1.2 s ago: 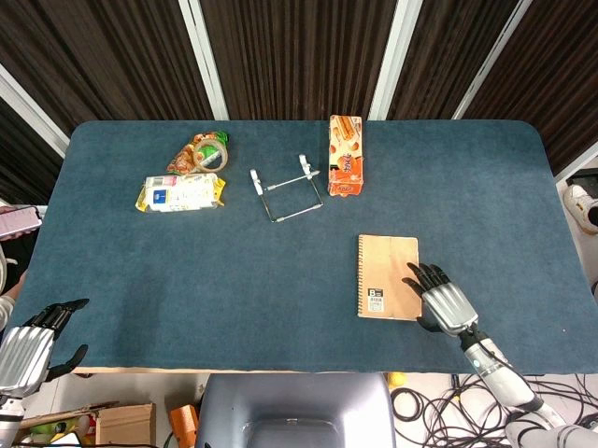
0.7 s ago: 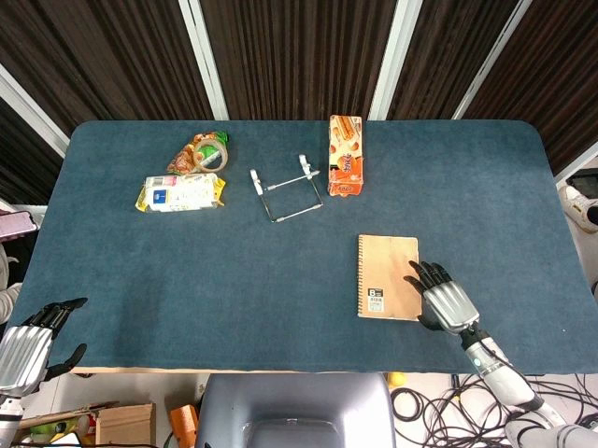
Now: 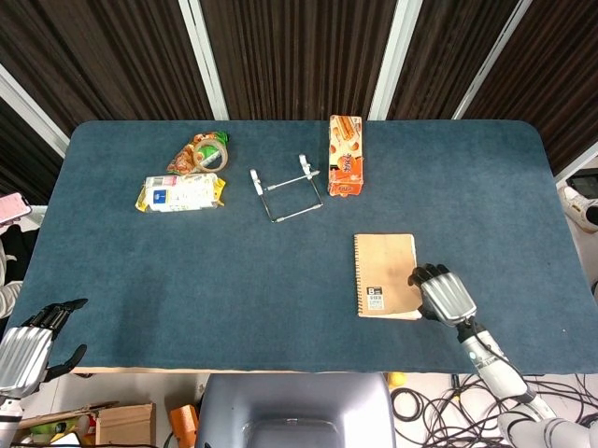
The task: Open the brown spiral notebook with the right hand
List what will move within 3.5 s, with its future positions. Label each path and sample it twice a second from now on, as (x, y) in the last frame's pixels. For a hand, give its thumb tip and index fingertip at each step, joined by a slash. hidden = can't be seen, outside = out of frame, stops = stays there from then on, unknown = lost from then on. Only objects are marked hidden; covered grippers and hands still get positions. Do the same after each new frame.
brown spiral notebook: (387, 276) (385, 275) (380, 271) (377, 267) (359, 266) (351, 268) stops
right robot hand: (418, 308)/(409, 283) (412, 302)/(401, 278) (396, 287)/(382, 266) (371, 273)/(350, 236) (347, 264)/(326, 226) (325, 263)/(306, 226) (340, 272)/(324, 233) (422, 298)/(417, 253)

